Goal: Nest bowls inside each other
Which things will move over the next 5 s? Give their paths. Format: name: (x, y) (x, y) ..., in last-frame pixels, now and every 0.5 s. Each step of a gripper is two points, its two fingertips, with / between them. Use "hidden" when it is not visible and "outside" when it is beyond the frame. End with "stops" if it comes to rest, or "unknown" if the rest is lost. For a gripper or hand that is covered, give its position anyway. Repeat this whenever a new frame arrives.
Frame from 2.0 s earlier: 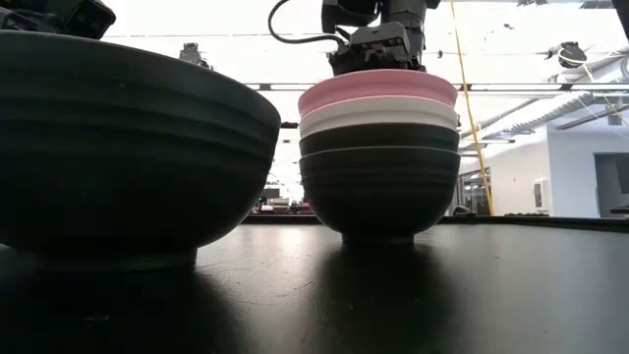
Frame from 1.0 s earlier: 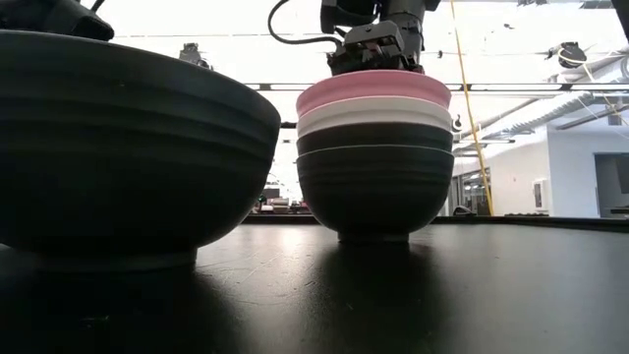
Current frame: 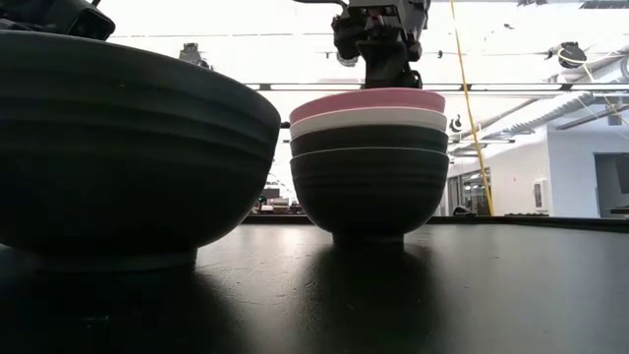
left gripper: (143, 122)/(139, 125) (144, 122)/(139, 125) (144, 122)/(139, 125) (145, 120)/(140, 123) (146, 116)/(141, 119) (148, 104)/(143, 107) (151, 54)/(146, 58) (136, 68)/(112, 71) (122, 118)/(86, 121) (119, 144)/(78, 145) (123, 150)/(84, 150)
right gripper: (371, 114)/(383, 116) (375, 124)/(386, 126) (379, 134)/(390, 136) (373, 100)/(381, 103) (389, 85)/(395, 89) (429, 99)/(434, 106) (448, 118)/(453, 124) (453, 120)/(458, 126) (454, 120)/(459, 126) (456, 123)/(461, 129) (459, 129)/(464, 135)

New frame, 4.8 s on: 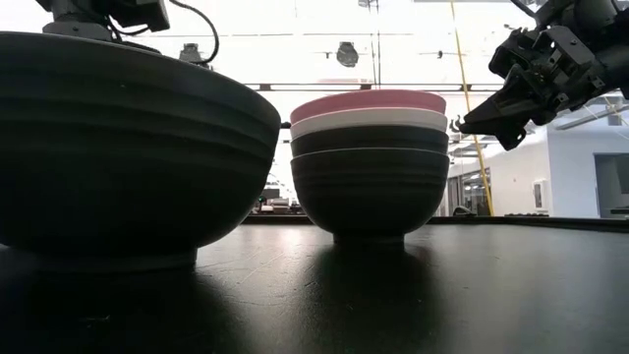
dark ribbed bowl: (370, 196) (370, 196) (370, 196) (370, 196) (370, 196) (370, 196) (370, 196) (370, 196) (370, 196) (364, 195) (340, 195)
dark ribbed bowl: (370, 176) (370, 176) (370, 176) (370, 176) (370, 176) (370, 176) (370, 176) (370, 176) (370, 176) (364, 176) (340, 176)
white bowl: (369, 159) (369, 159) (369, 159) (369, 159) (369, 159) (369, 159) (369, 159) (369, 159) (369, 159) (363, 159) (340, 158)
pink bowl: (368, 143) (368, 143) (368, 143) (368, 143) (368, 143) (368, 143) (368, 143) (368, 143) (368, 143) (362, 142) (339, 140)
lavender bowl: hidden hidden hidden hidden hidden hidden hidden (314, 7) (350, 35) (371, 68) (338, 119)
left gripper: (123, 148)/(79, 148) (123, 155)/(92, 155) (124, 158)/(105, 159) (131, 149)/(115, 150) (137, 140)/(125, 142) (152, 122)/(142, 124) (200, 66)/(189, 70) (248, 11)/(235, 17) (295, 24)/(282, 34) (337, 68)/(326, 75) (335, 123)/(326, 126)
right gripper: (458, 127)/(463, 133) (460, 133)/(465, 139) (462, 138)/(467, 145) (462, 138)/(467, 145) (462, 138)/(467, 145) (462, 138)/(467, 145) (462, 138)/(467, 145) (462, 138)/(467, 145) (462, 138)/(467, 145) stops

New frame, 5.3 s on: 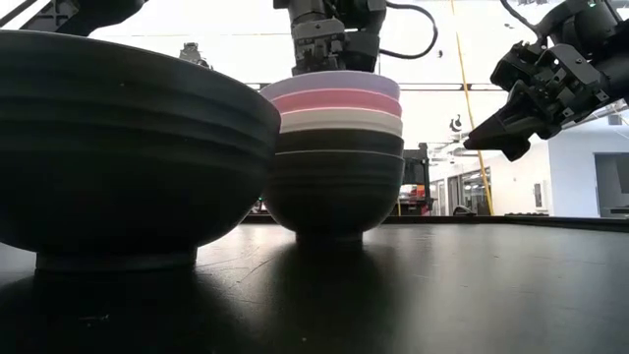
dark ribbed bowl: (331, 196) (331, 194) (333, 193) (336, 192) (340, 193) (345, 193) (348, 184) (346, 182) (344, 192) stops
dark ribbed bowl: (331, 177) (331, 172) (333, 165) (336, 162) (340, 165) (345, 165) (348, 150) (346, 154) (344, 162) stops
white bowl: (331, 158) (330, 149) (332, 141) (335, 137) (339, 142) (344, 144) (346, 132) (345, 133) (342, 137) stops
pink bowl: (330, 141) (329, 131) (331, 122) (334, 117) (338, 124) (343, 128) (345, 119) stops
lavender bowl: (330, 124) (328, 111) (330, 105) (333, 101) (337, 108) (342, 114) (344, 106) (343, 103) stops
left gripper: (329, 128)/(320, 131) (329, 114)/(320, 117) (331, 109)/(322, 112) (334, 104)/(325, 107) (336, 111)/(327, 114) (340, 118)/(328, 121) (342, 113)/(318, 116) (339, 99)/(315, 102) (337, 82)/(313, 85) outside outside

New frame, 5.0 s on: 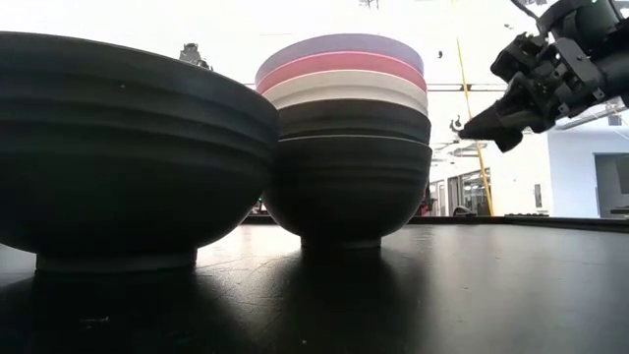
left gripper: outside (175, 10)/(168, 13) (168, 34)/(160, 35) (162, 53)/(153, 53) (162, 53)/(153, 53) (161, 54)/(153, 54) (154, 51)/(147, 52) (148, 49)/(142, 51) (146, 50)/(140, 52) (143, 51)/(138, 53) (139, 51)/(133, 53)
right gripper: (458, 133)/(463, 139) (452, 78)/(460, 88) (418, 35)/(426, 39) (390, 0)/(397, 0) (385, 0)/(392, 0) (360, 0)/(368, 0) (310, 0)/(319, 0) (265, 1)/(275, 0) (235, 3)/(243, 0) (205, 5)/(212, 0) (171, 33)/(167, 7)

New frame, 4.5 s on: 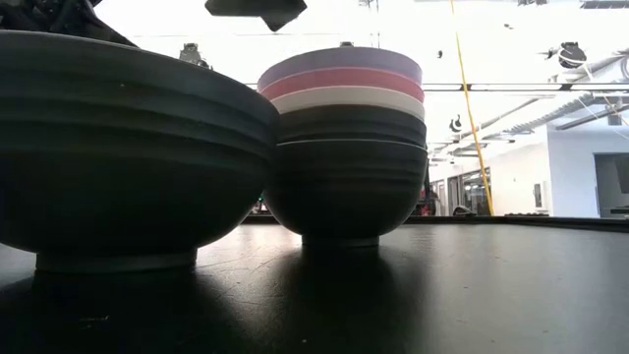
dark green ribbed bowl: (114, 150) (114, 150) (116, 151) (121, 152) (127, 153) (185, 104) (256, 43) (311, 19) (335, 44) (343, 69) (340, 83)
left gripper: (143, 51)/(138, 53) (139, 51)/(133, 53) (137, 51)/(131, 54) (140, 53)/(134, 57) (143, 55)/(138, 59) (147, 63)/(142, 68) (152, 73)/(147, 79) (154, 80)/(149, 86) stops
right gripper: (205, 5)/(212, 0) (171, 33)/(167, 7) (152, 60)/(142, 28) (157, 85)/(144, 69) (162, 109)/(147, 110) (209, 76)/(201, 79) (266, 29)/(268, 29) (316, 0)/(324, 0) (338, 12)/(346, 9) (344, 38)/(351, 32) (340, 53)/(347, 48)

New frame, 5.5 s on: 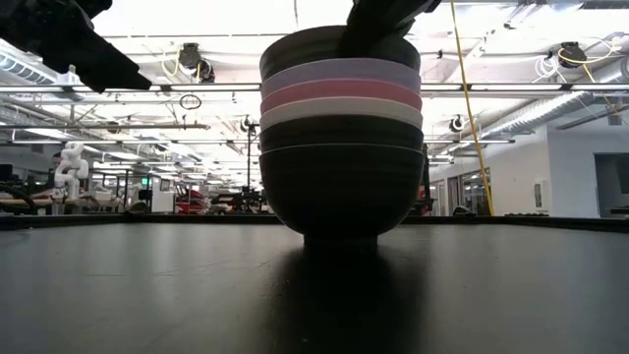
right gripper: (336, 60)/(342, 55) (332, 60)/(338, 56) (333, 60)/(339, 56) (327, 65)/(345, 61) (311, 52)/(330, 52) (301, 54)/(317, 56) (292, 56)/(305, 59) (301, 65)/(312, 68) (321, 69)/(331, 71) (335, 47)/(344, 51) (366, 52)/(374, 57)

